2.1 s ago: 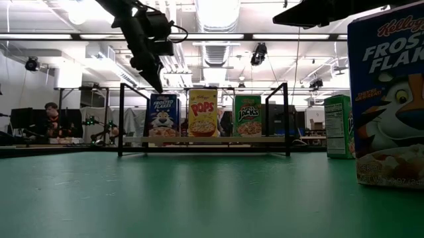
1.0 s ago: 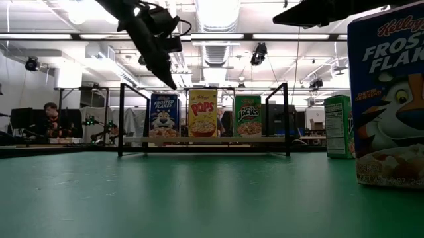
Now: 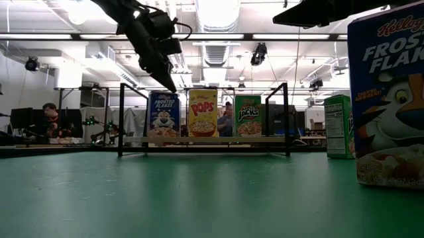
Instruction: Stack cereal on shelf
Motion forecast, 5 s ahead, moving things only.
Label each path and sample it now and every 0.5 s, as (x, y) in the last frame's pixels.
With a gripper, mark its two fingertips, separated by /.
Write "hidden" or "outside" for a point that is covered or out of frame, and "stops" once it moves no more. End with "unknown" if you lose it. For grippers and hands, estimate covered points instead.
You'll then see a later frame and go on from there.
robot's left gripper: (175, 92)/(175, 92) (164, 83)/(164, 83) (151, 92)/(151, 92) (147, 94)/(147, 94) (149, 90)/(149, 90) (146, 92)/(146, 92) (147, 93)/(147, 93) (149, 93)/(149, 93) (150, 93)/(150, 93) (151, 92)/(151, 92) (152, 90)/(152, 90)

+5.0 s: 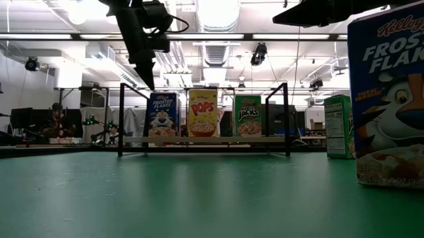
green Apple Jacks box: (342, 127) (342, 127) (342, 127) (342, 127) (342, 127) (342, 127) (343, 127) (344, 126) (327, 105) (284, 89) (256, 95)
robot's left gripper: (152, 90)/(152, 90) (160, 82)/(160, 82) (181, 53)/(181, 53) (185, 21)/(185, 21) (187, 14)/(187, 14) (187, 15)/(187, 15) (187, 15)/(187, 15) (187, 16)/(187, 16) (187, 16)/(187, 16) (186, 18)/(186, 18) (180, 22)/(180, 22)
robot's right gripper: (273, 20)/(273, 20) (273, 20)/(273, 20) (273, 19)/(273, 20) (306, 51)/(305, 51) (339, 73)/(338, 73) (347, 86)/(337, 86) (354, 105)/(337, 103) (354, 106)/(342, 105) (335, 88)/(329, 90) (290, 68)/(288, 71) (251, 77)/(250, 77)

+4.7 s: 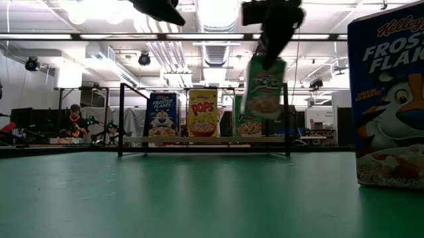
green Apple Jacks box: (264, 88) (251, 100) (250, 106) (251, 108) (253, 111) stops
robot's left gripper: (183, 23)/(183, 23) (175, 17)/(175, 17) (173, 14)/(173, 14) (173, 14)/(173, 14) (173, 14)/(173, 14) (173, 14)/(173, 14) (173, 14)/(173, 14) (173, 14)/(173, 14) (173, 13)/(173, 13) (173, 13)/(173, 13) (180, 14)/(180, 14)
robot's right gripper: (268, 69)/(266, 71) (252, 84)/(252, 84) (251, 89)/(251, 90) (252, 92)/(252, 93) (251, 92)/(251, 93) (255, 86)/(254, 87) (256, 86)/(256, 86) (253, 90)/(253, 90) (247, 91)/(247, 91) (248, 89)/(248, 89) (245, 68)/(245, 68)

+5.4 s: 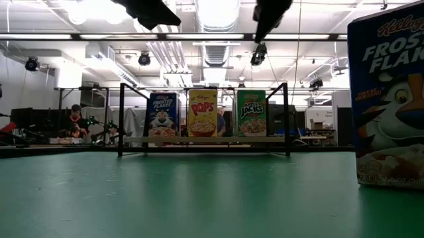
blue Frosted Flakes box: (399, 99) (399, 99) (399, 99) (399, 99) (399, 99) (399, 99) (403, 97) (351, 67) (261, 54) (197, 50) (172, 56)
robot's left gripper: (179, 22)/(179, 22) (183, 17)/(183, 17) (184, 15)/(184, 15) (185, 13)/(185, 13) (187, 11)/(187, 11) (188, 9)/(188, 9) (188, 9)/(188, 9) (189, 6)/(189, 6) outside outside outside
robot's right gripper: (257, 43)/(257, 43) (308, 36)/(308, 37) outside (423, 1)/(422, 2) outside/(412, 12) outside/(421, 48) outside outside/(383, 26) (275, 20)/(271, 32) (205, 27)/(205, 34) (184, 43)/(185, 46)

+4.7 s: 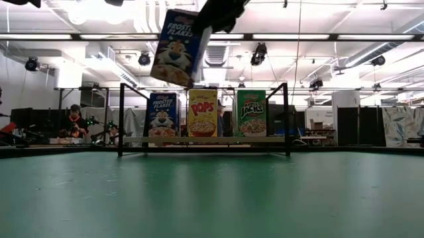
blue Frosted Flakes box: (180, 49) (167, 68) (160, 95) (161, 109) stops
robot's right gripper: (195, 31)/(195, 37) (178, 53)/(178, 55) (169, 86)/(169, 86) (169, 98)/(169, 97) (167, 98)/(168, 96) (165, 96)/(166, 93) (165, 93)/(166, 90) (167, 73)/(168, 72) (186, 83)/(186, 83) (177, 90)/(177, 90) (173, 89)/(173, 89)

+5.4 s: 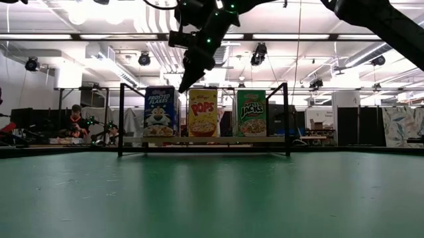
robot's left gripper: outside outside outside outside outside outside (129, 5)/(129, 5) (123, 16)/(123, 16) (107, 12)/(107, 12) (100, 19)/(100, 19) (102, 31)/(102, 31)
robot's right gripper: (182, 92)/(182, 92) (175, 89)/(175, 89) (175, 87)/(175, 87) (169, 89)/(169, 89) (188, 94)/(188, 94) (207, 77)/(207, 77) (249, 44)/(249, 44) (295, 32)/(295, 32) (320, 31)/(320, 31) (330, 41)/(330, 41) (330, 70)/(330, 70)

